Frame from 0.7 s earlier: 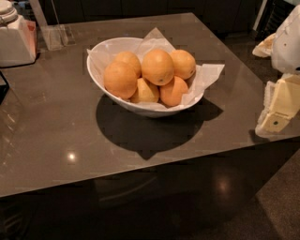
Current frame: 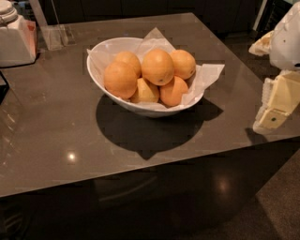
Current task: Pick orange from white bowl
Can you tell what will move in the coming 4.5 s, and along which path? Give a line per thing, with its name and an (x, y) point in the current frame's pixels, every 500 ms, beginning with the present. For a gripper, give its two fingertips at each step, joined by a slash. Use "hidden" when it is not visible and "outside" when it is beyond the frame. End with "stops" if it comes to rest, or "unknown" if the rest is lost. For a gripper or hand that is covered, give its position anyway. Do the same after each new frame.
robot gripper: (256, 129)/(251, 51) (231, 112)/(223, 43) (206, 95)/(195, 36) (186, 85)/(173, 33) (174, 89)/(164, 41) (163, 92)/(154, 48) (158, 91)/(151, 52) (156, 88)/(151, 53) (156, 87)/(152, 54) (161, 87)/(157, 51)

